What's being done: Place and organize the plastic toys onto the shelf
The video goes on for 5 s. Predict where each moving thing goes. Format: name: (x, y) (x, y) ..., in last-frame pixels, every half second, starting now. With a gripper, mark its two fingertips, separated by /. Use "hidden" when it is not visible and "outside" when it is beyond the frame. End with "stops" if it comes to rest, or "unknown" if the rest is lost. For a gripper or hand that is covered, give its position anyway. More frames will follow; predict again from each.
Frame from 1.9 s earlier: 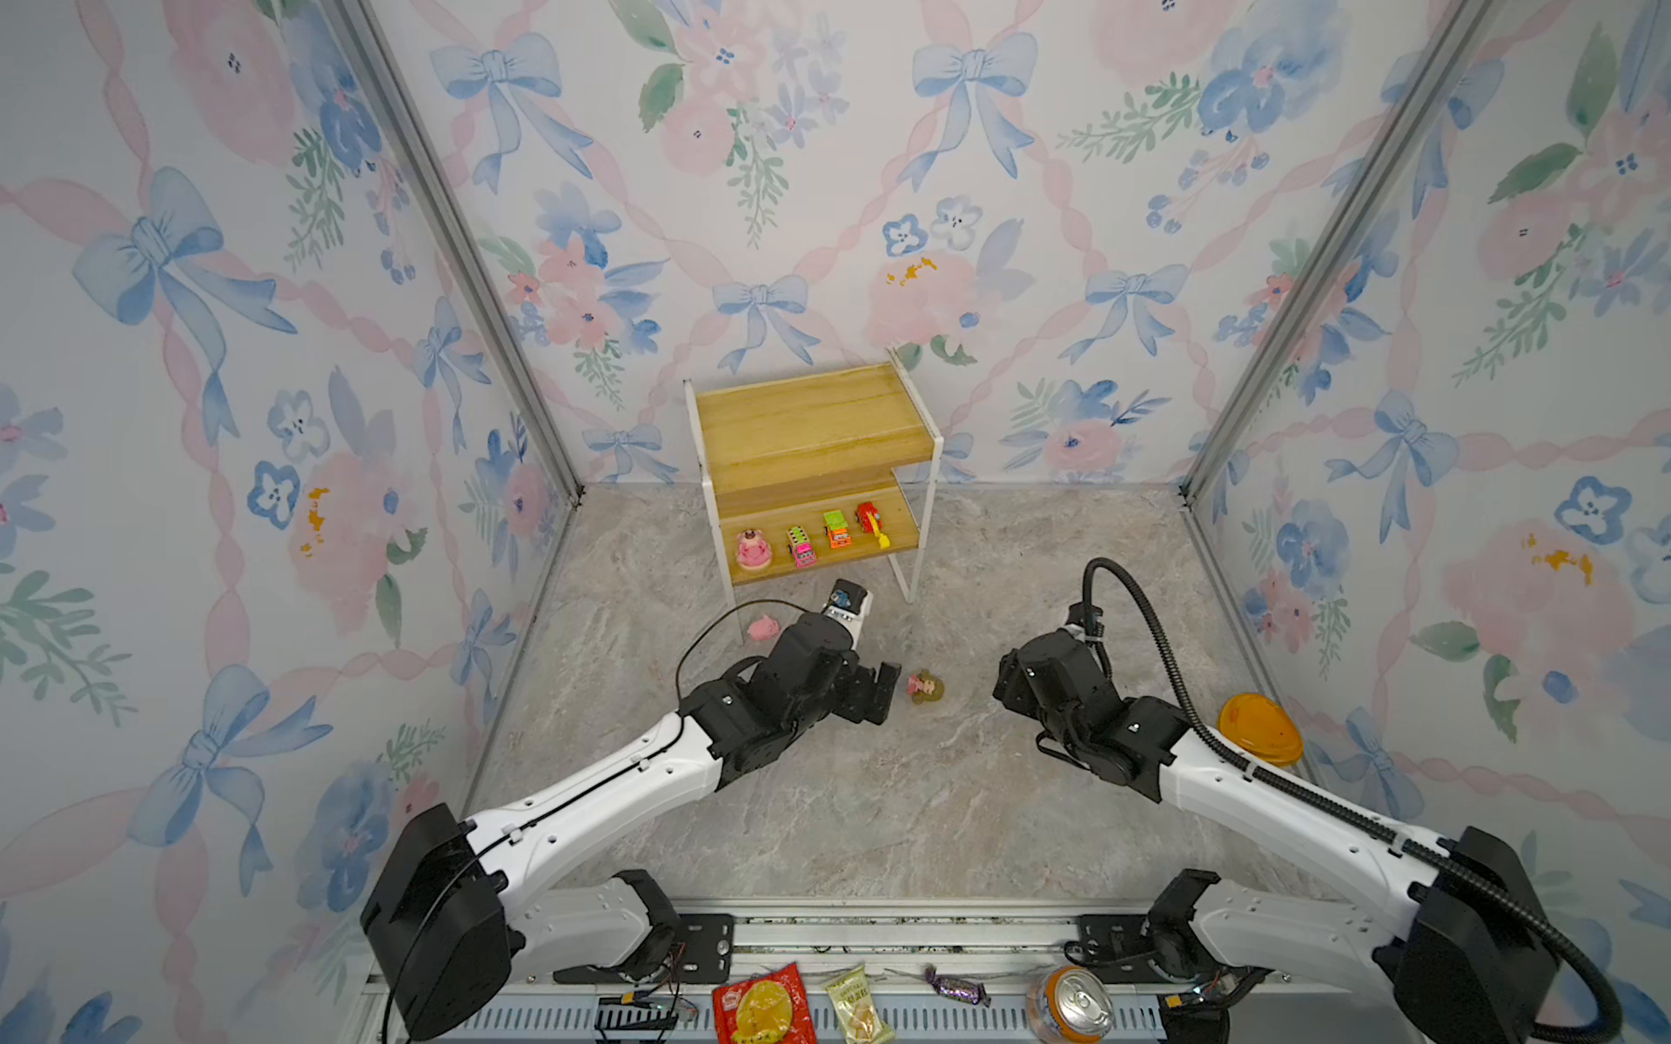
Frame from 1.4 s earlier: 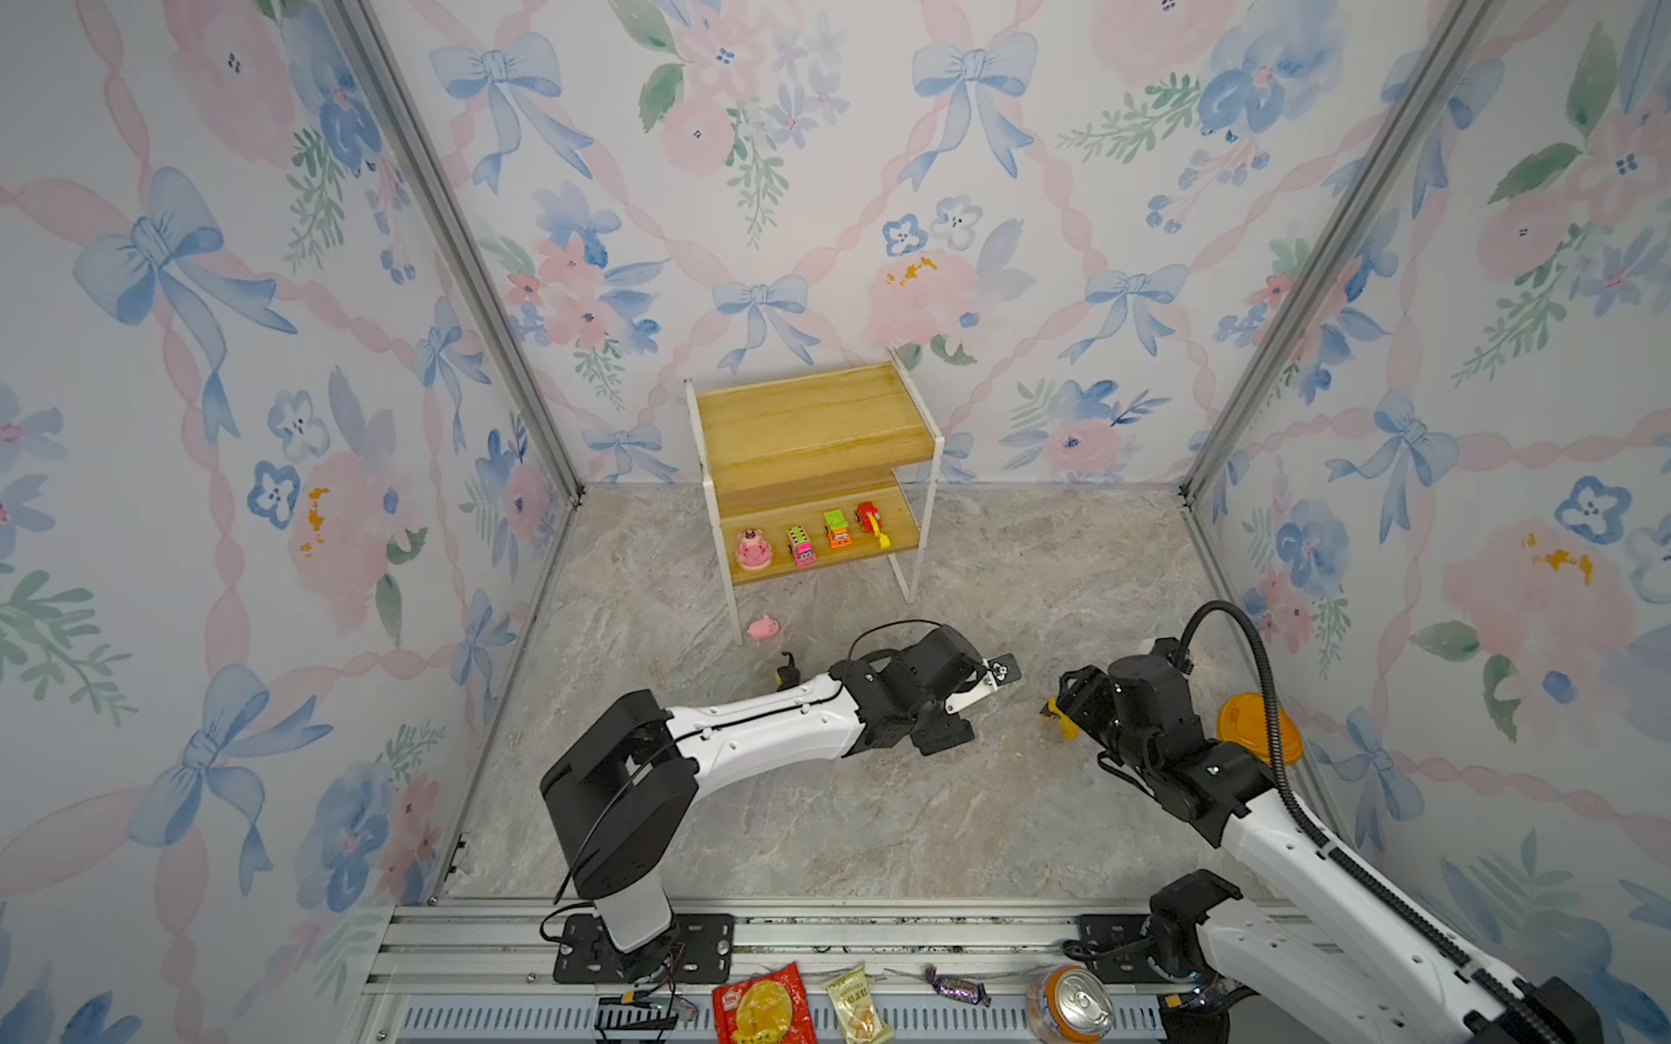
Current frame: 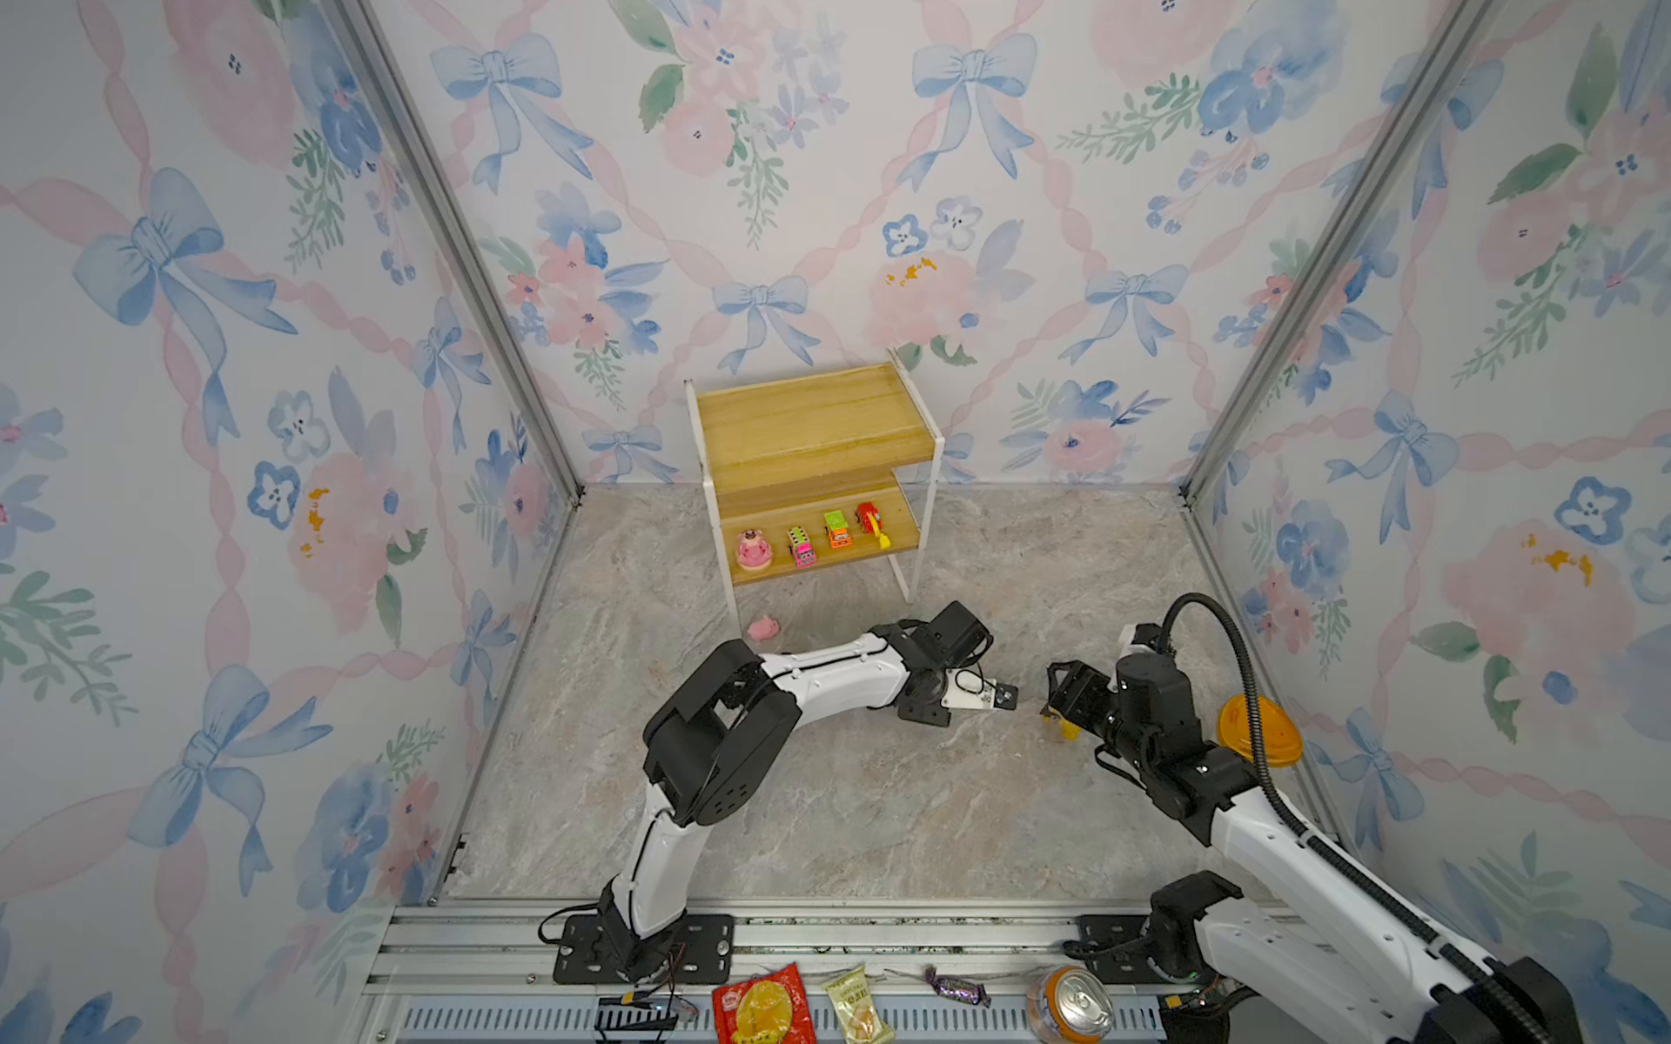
robot's left gripper: (942, 673)/(936, 712) (941, 674)/(939, 698) (959, 646)/(961, 667) (997, 568)/(1010, 588) (966, 436)/(989, 447) (882, 387)/(909, 388) (861, 377)/(887, 374) (882, 399)/(907, 396) (886, 396)/(910, 394) (876, 395)/(908, 392) (863, 395)/(923, 389)

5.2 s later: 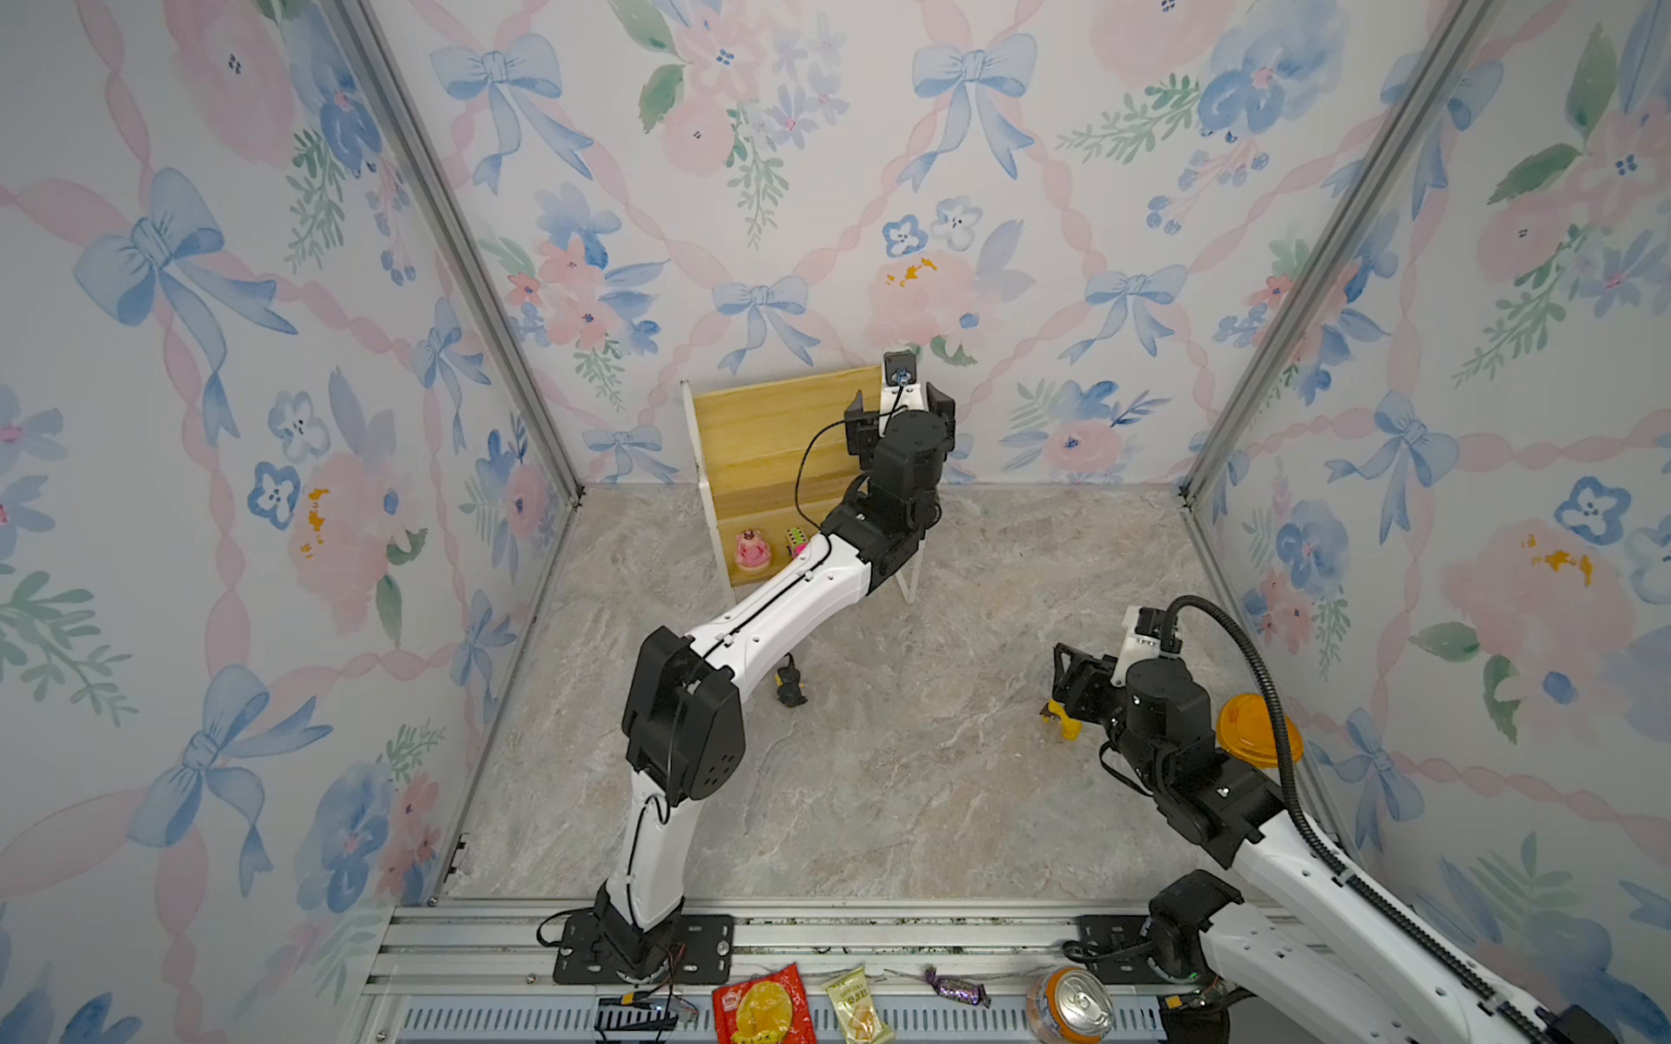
yellow figurine: (1060, 718) (1060, 718) (1060, 718) (1060, 718) (1060, 718) hidden (1010, 684) (1015, 680) stops
robot's left gripper: (864, 391)/(929, 385) (858, 367)/(939, 361) (814, 389)/(909, 399) (878, 585)/(943, 629) (870, 588)/(934, 630) (847, 588)/(912, 626) (855, 593)/(918, 630) (862, 596)/(924, 634) (863, 606)/(924, 646) stops
robot's right gripper: (1057, 647)/(1102, 659) (1053, 646)/(1106, 657) (1076, 649)/(1124, 677) (1067, 686)/(1094, 730) (1018, 659)/(1051, 695) (974, 654)/(1015, 669) (1029, 681)/(1064, 719) (1022, 654)/(1033, 706) (1014, 660)/(1016, 713) (1048, 658)/(1059, 711) (1028, 661)/(1028, 714)

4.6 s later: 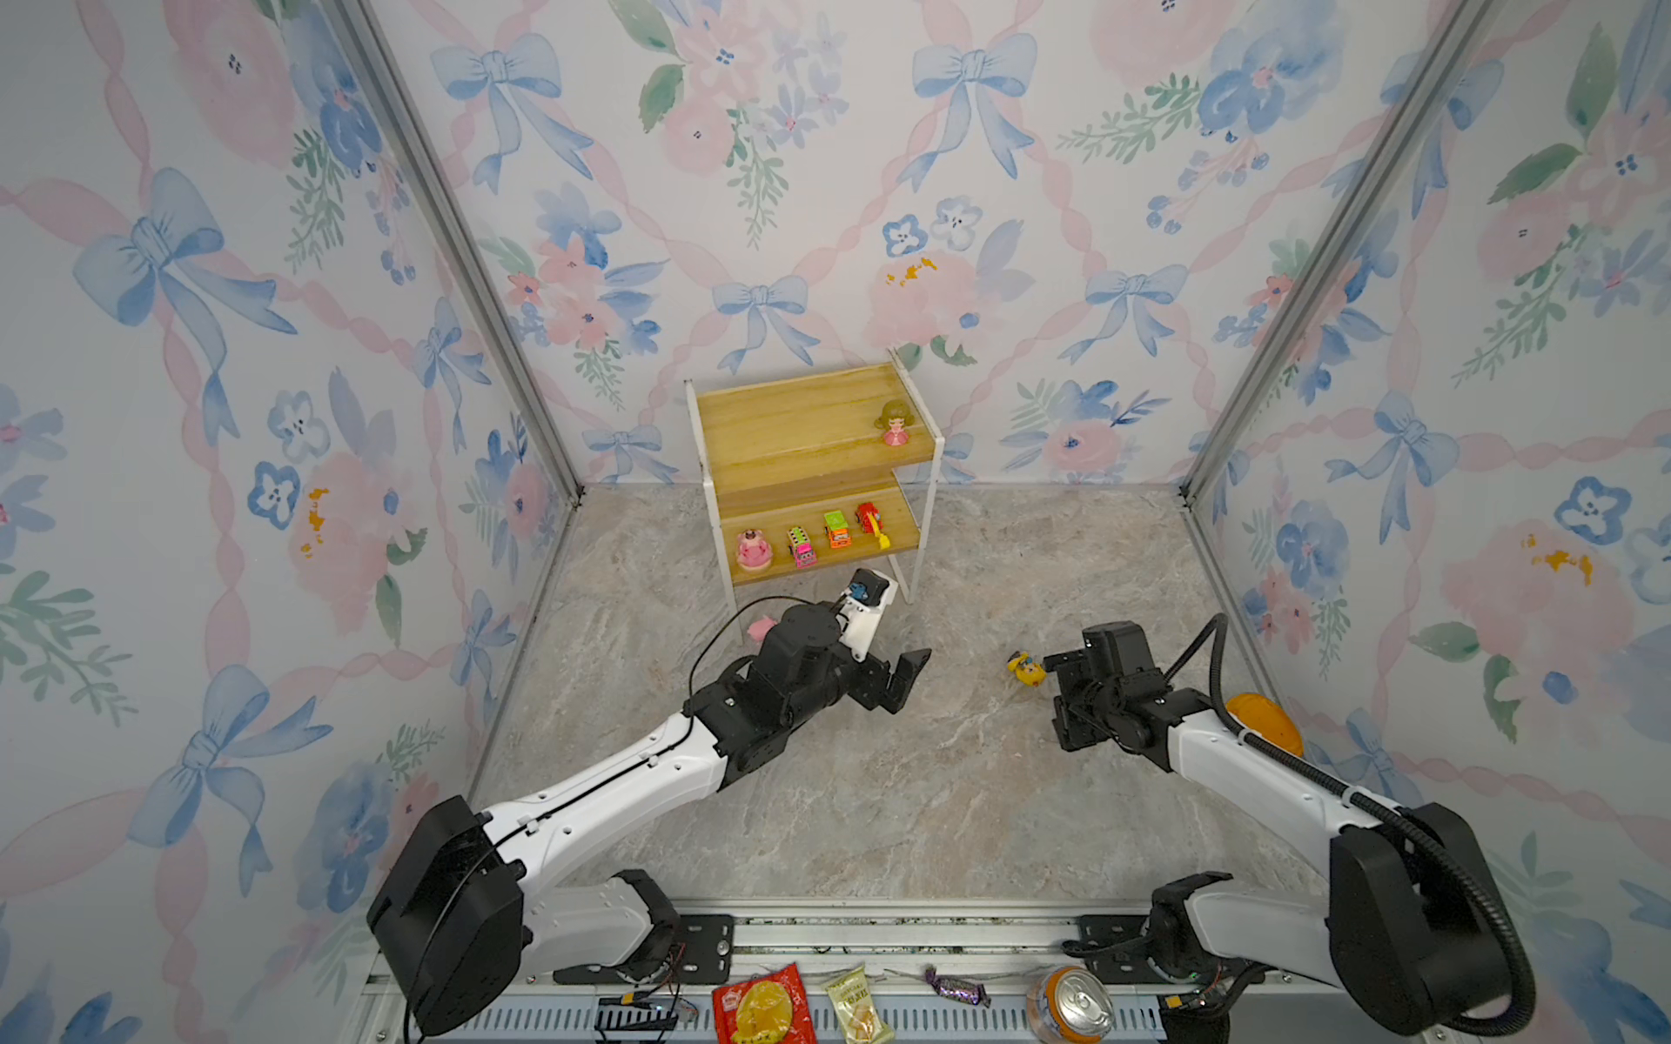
yellow figurine: (1023, 668) (1021, 670) (1018, 671) (1017, 658) (1010, 646) (995, 703) (985, 704) stops
robot's right gripper: (1045, 666)/(1055, 719) (1024, 658)/(1021, 710) (1025, 648)/(1013, 698) (1034, 663)/(1028, 684) (1014, 622)/(1023, 642) (985, 697)/(1007, 701) (976, 695)/(998, 693) (981, 674)/(1027, 679) (980, 668)/(1025, 688) stops

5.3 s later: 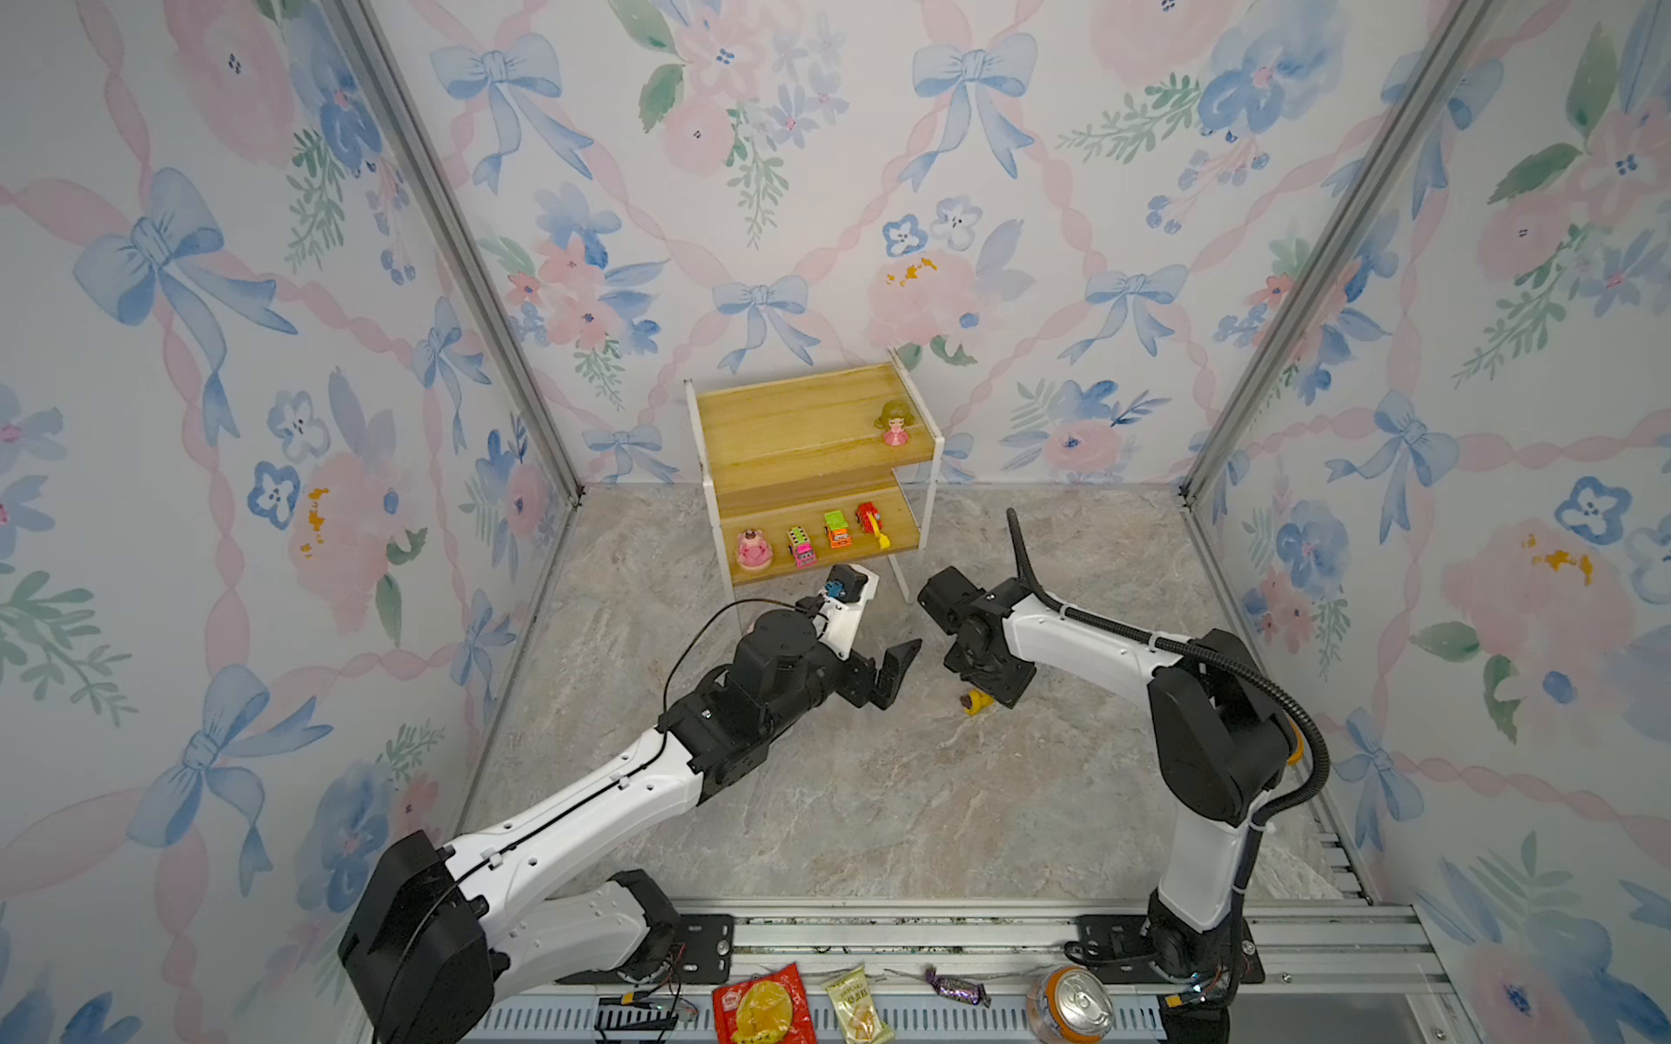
yellow figurine: (977, 699) (977, 699) (977, 697) hidden hidden (851, 488) (816, 446) stops
robot's left gripper: (858, 605)/(919, 644) (857, 604)/(919, 643) (857, 604)/(919, 643) (848, 602)/(911, 637) (747, 537)/(815, 548) (647, 507)/(710, 491) (621, 509)/(674, 485) (633, 506)/(685, 487) stops
robot's right gripper: (972, 666)/(1009, 690) (972, 685)/(1004, 709) (978, 687)/(997, 702) (975, 660)/(998, 670) (945, 595)/(970, 595) (833, 473)/(856, 457) (783, 455)/(800, 437) (793, 422)/(810, 404) (797, 418)/(814, 399) (795, 430)/(811, 411) (793, 436)/(809, 417)

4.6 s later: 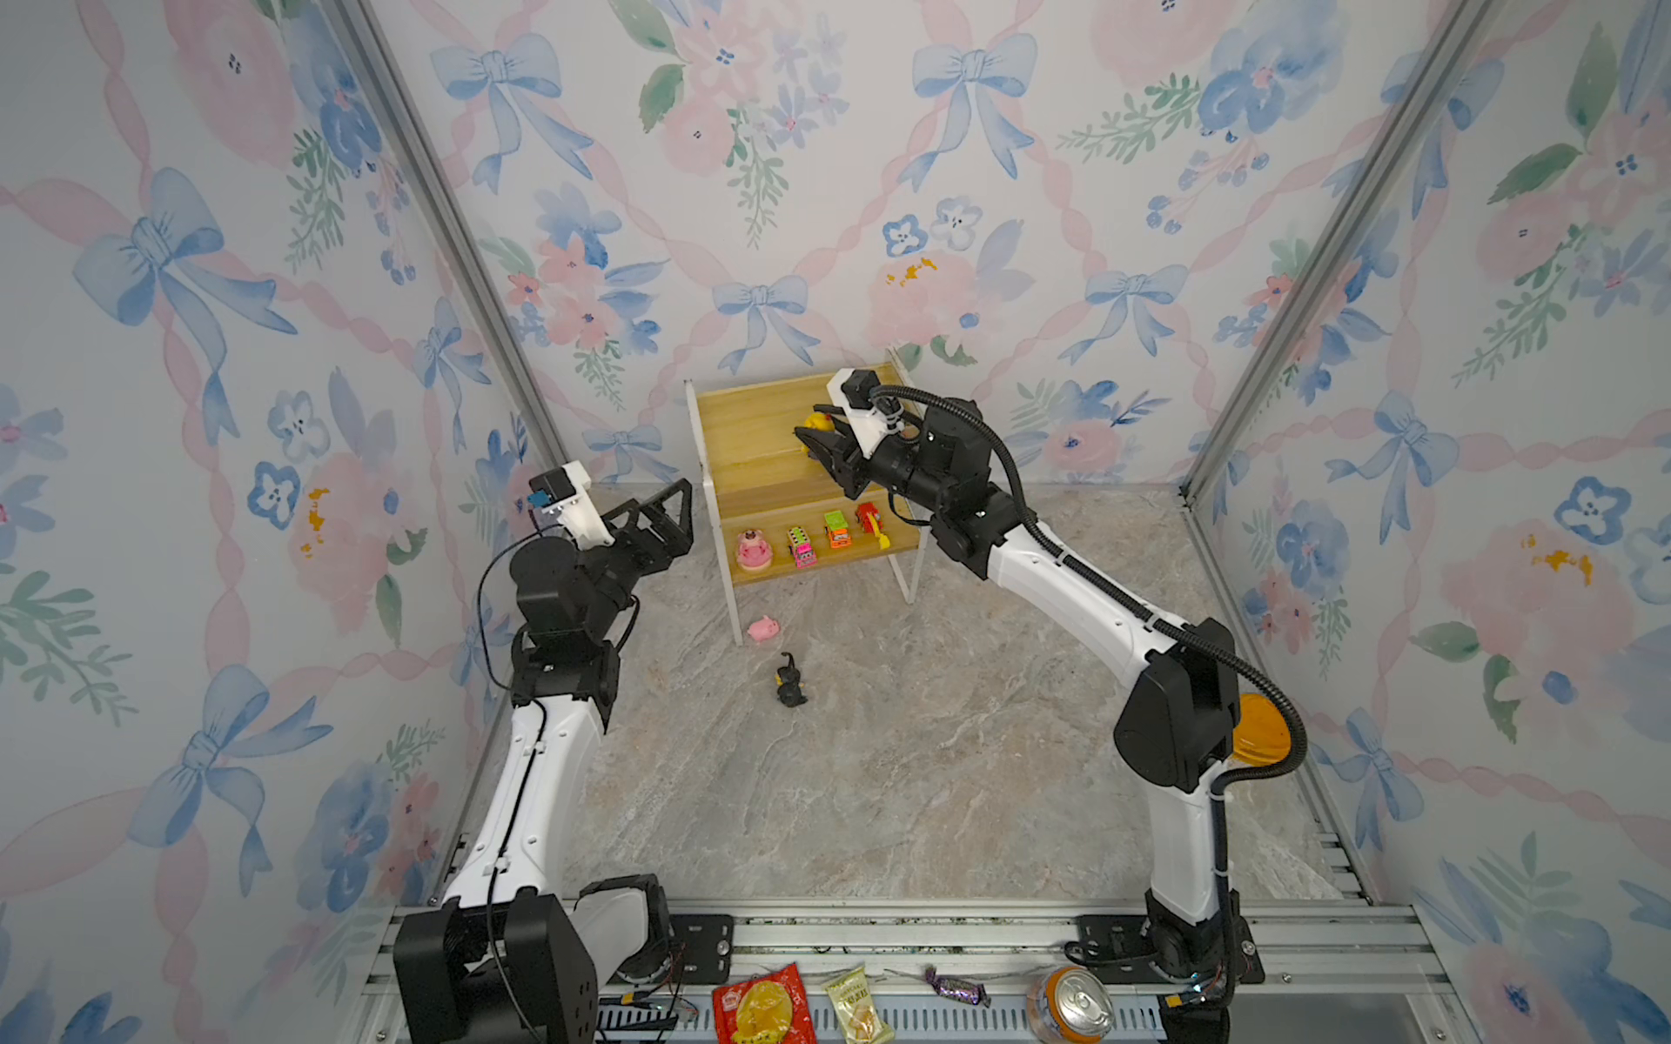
robot's left gripper: (638, 503)/(687, 485) (638, 502)/(686, 484) (640, 502)/(688, 484) (644, 502)/(692, 484) (652, 502)/(701, 485) (660, 484)/(722, 470) (713, 441)/(794, 436) (704, 447)/(782, 443) (719, 444)/(797, 442) (742, 445)/(819, 445) (747, 436)/(824, 436)
robot's right gripper: (795, 429)/(811, 411) (792, 436)/(808, 417) (790, 440)/(811, 416) (787, 444)/(815, 412) (785, 438)/(826, 393) (809, 410)/(863, 354) (918, 473)/(980, 437) (1000, 517)/(1065, 491) (1020, 524)/(1084, 503) stops

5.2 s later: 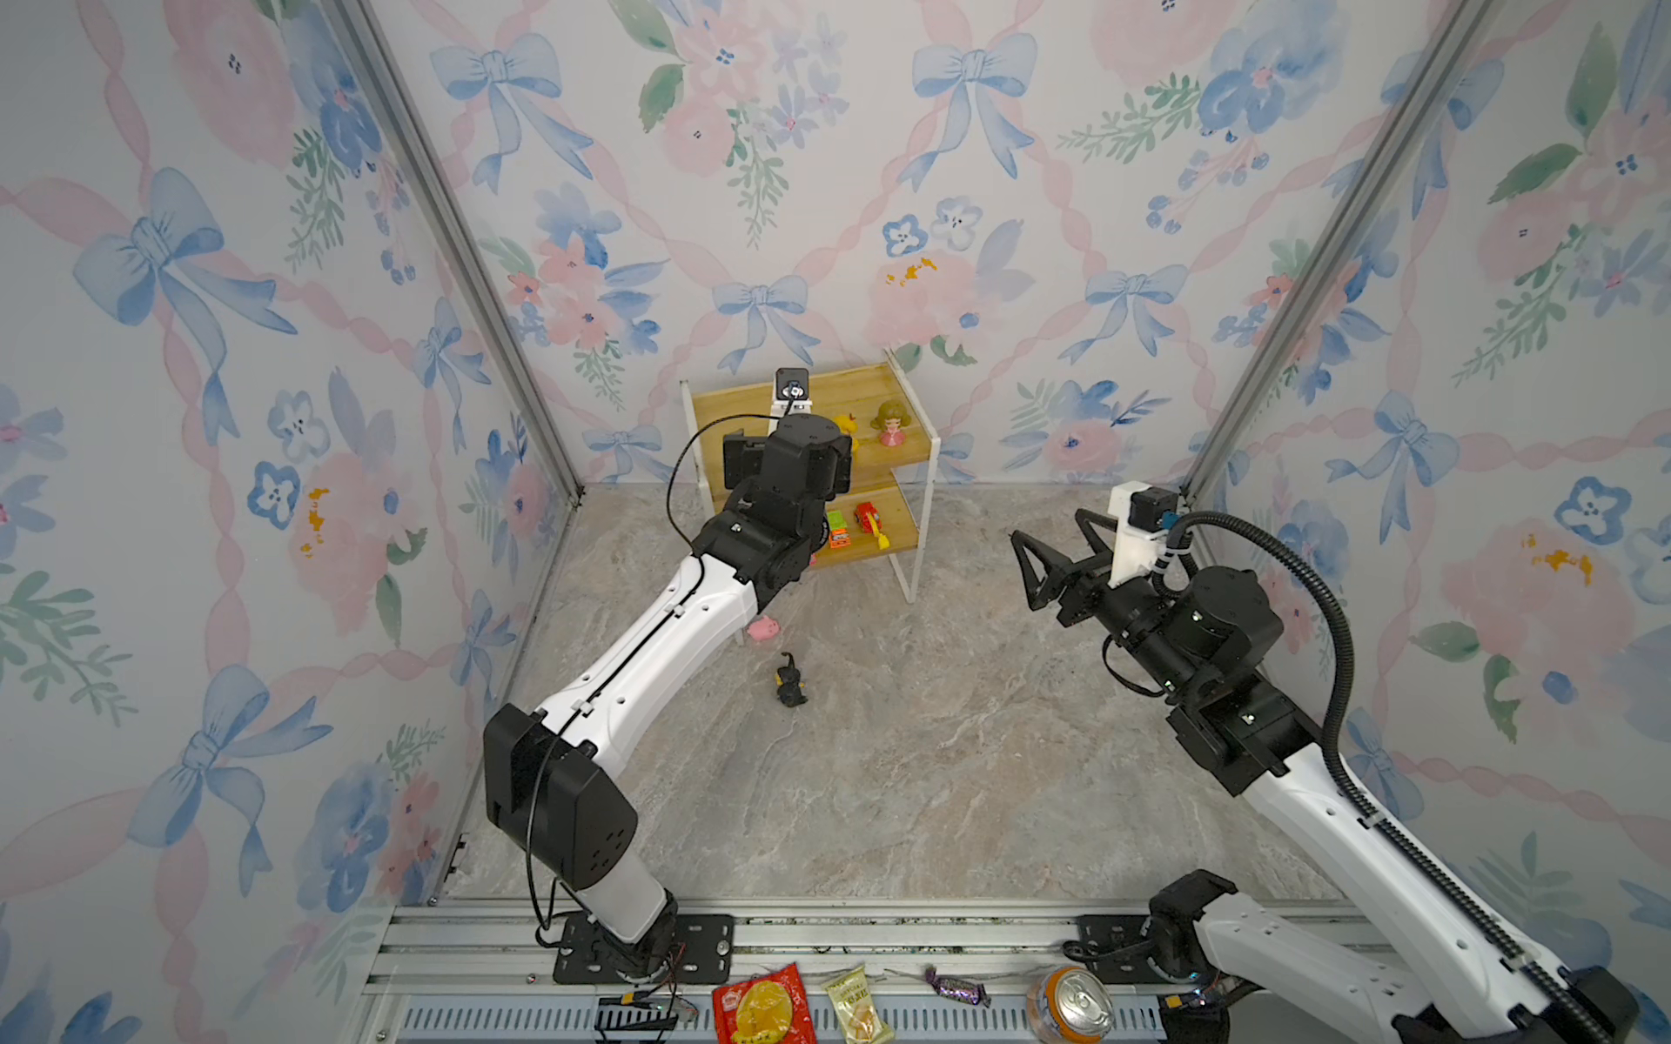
black figurine: (789, 681) (789, 681) (789, 681) (789, 681) (789, 681) hidden hidden hidden hidden hidden (909, 726)
robot's left gripper: (746, 433)/(824, 434) (691, 443)/(780, 438) (683, 579)/(764, 578) (676, 610)/(751, 608) (676, 610)/(750, 608) (676, 611)/(749, 608) (683, 607)/(755, 607) (683, 609)/(755, 609) (683, 610)/(754, 610) (688, 611)/(759, 612) (788, 683)/(852, 705)
robot's right gripper: (1016, 534)/(1076, 514) (954, 573)/(1010, 544) (838, 724)/(885, 689) (782, 710)/(832, 678) (769, 697)/(815, 671) (800, 691)/(818, 681) (865, 749)/(882, 735) (913, 762)/(928, 746) (908, 751)/(931, 726) (888, 734)/(923, 698) (966, 640)/(1024, 622)

